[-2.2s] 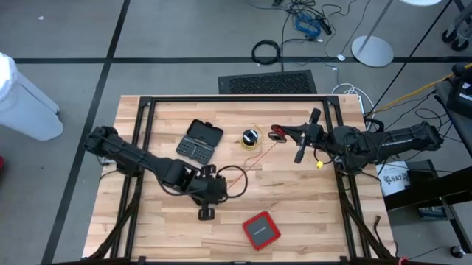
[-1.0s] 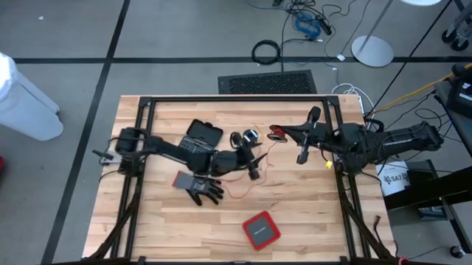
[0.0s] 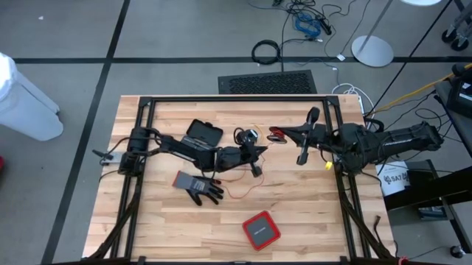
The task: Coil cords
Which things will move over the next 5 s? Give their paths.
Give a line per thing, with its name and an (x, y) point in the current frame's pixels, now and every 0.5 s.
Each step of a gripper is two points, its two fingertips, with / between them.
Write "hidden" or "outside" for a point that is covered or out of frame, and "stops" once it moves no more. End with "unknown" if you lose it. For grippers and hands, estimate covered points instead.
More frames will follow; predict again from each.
spool of red wire: (277, 136) (278, 142) (280, 142) (280, 140) (271, 139) (261, 136) (260, 132) (266, 132) (271, 131) stops
robot's left gripper: (267, 147)/(267, 147) (261, 139)/(261, 139) (250, 131)/(250, 131) (252, 137)/(252, 137) (258, 143)/(258, 143) (265, 148)/(265, 148) (266, 145)/(266, 145) (263, 135)/(264, 138) (267, 136)/(268, 141) (271, 150)/(272, 155) (268, 140)/(270, 145)
robot's right gripper: (282, 129)/(282, 129) (280, 136)/(280, 136) (281, 138)/(281, 138) (283, 134)/(283, 134) (271, 133)/(271, 133) (262, 131)/(262, 131) (262, 126)/(262, 126) (271, 126)/(271, 126) (277, 124)/(277, 124) stops

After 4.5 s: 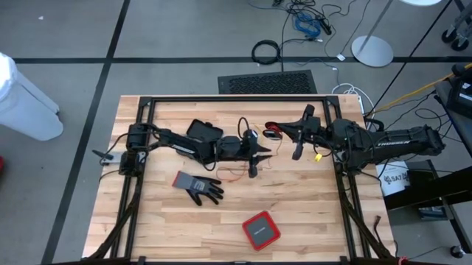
spool of red wire: (272, 132) (272, 133) (272, 133) (272, 134) (272, 135) (272, 136) (272, 138) (275, 145) (273, 146) (271, 147) (261, 144)
robot's left gripper: (271, 150)/(272, 155) (268, 140)/(270, 145) (268, 147)/(269, 154) (269, 146)/(270, 154) (271, 151)/(272, 156) (270, 153)/(271, 156) (266, 154)/(266, 154) (247, 142)/(247, 142) (234, 136)/(234, 136) (237, 143)/(237, 143) (246, 149)/(246, 149)
robot's right gripper: (277, 124)/(277, 124) (277, 126)/(277, 126) (277, 126)/(277, 126) (277, 126)/(277, 126) (276, 126)/(276, 126) (276, 128)/(276, 128) (276, 132)/(276, 132) (277, 138)/(277, 138) (278, 141)/(278, 141) (273, 143)/(273, 143) (262, 140)/(262, 140)

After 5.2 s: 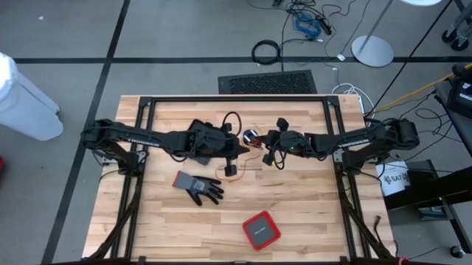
spool of red wire: (255, 142) (251, 140) (251, 141) (254, 143) (260, 149) (262, 150) (264, 147) stops
robot's left gripper: (249, 149)/(249, 149) (260, 157)/(260, 157) (261, 155)/(261, 155) (255, 152)/(255, 152) (251, 147)/(251, 147) (256, 145)/(257, 146) (249, 145)/(250, 152) (247, 152)/(248, 161) (247, 162)/(249, 169) (248, 162)/(250, 168) (247, 162)/(247, 162)
robot's right gripper: (257, 137)/(257, 137) (253, 136)/(253, 136) (251, 138)/(251, 138) (255, 136)/(255, 136) (264, 145)/(264, 145) (265, 145)/(265, 145) stops

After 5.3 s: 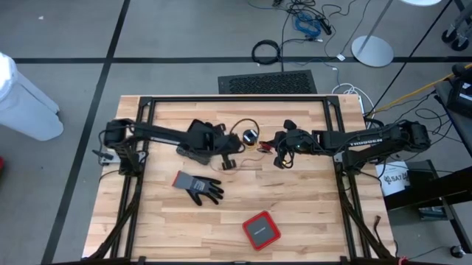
spool of red wire: (265, 148) (265, 149) (263, 145) (254, 144) (253, 142) stops
robot's left gripper: (234, 145)/(234, 145) (228, 134)/(228, 134) (233, 139)/(233, 139) (251, 146)/(251, 146) (264, 158)/(264, 158) (262, 165)/(262, 165) (260, 163)/(260, 163) (264, 157)/(264, 157) (262, 158)/(262, 158) (258, 154)/(258, 154) (258, 160)/(258, 160)
robot's right gripper: (267, 143)/(267, 143) (267, 144)/(267, 144) (267, 141)/(267, 141) (257, 140)/(257, 140) (255, 137)/(255, 137) (254, 134)/(254, 134) (252, 135)/(252, 135) stops

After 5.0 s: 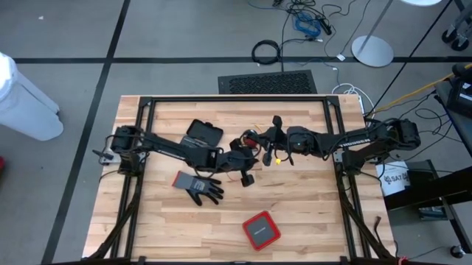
spool of red wire: (250, 142) (253, 141) (257, 145) (260, 148) (255, 144) (253, 141) (252, 139) (251, 135) (257, 137) (263, 136) (266, 136)
robot's left gripper: (258, 160)/(258, 160) (252, 156)/(252, 156) (247, 145)/(247, 145) (253, 147)/(253, 147) (255, 147)/(256, 148) (258, 143)/(260, 147) (262, 145)/(264, 149) (266, 149)/(267, 155) (269, 149)/(271, 155) (268, 148)/(270, 154) (263, 145)/(265, 150)
robot's right gripper: (250, 137)/(250, 137) (253, 136)/(253, 136) (261, 144)/(261, 144) (260, 140)/(260, 140) (253, 136)/(253, 136) (251, 133)/(251, 133) (250, 129)/(250, 129) (253, 128)/(253, 128) (260, 130)/(260, 130) (265, 125)/(265, 125) (268, 126)/(268, 126)

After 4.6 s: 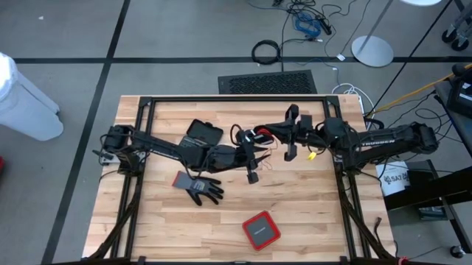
robot's left gripper: (268, 147)/(270, 153) (263, 146)/(265, 151) (256, 148)/(258, 153) (255, 149)/(256, 151) (250, 143)/(250, 143) (236, 141)/(236, 141) (232, 140)/(232, 140) (236, 142)/(236, 142) (232, 134)/(232, 134) (231, 135)/(231, 135) (240, 138)/(240, 138)
robot's right gripper: (266, 126)/(266, 126) (269, 126)/(269, 126) (269, 127)/(269, 127) (269, 127)/(269, 127) (266, 135)/(266, 135) (268, 134)/(268, 134) (269, 134)/(269, 134) (264, 133)/(264, 133) (262, 136)/(262, 136) (263, 139)/(263, 139) (267, 137)/(267, 137)

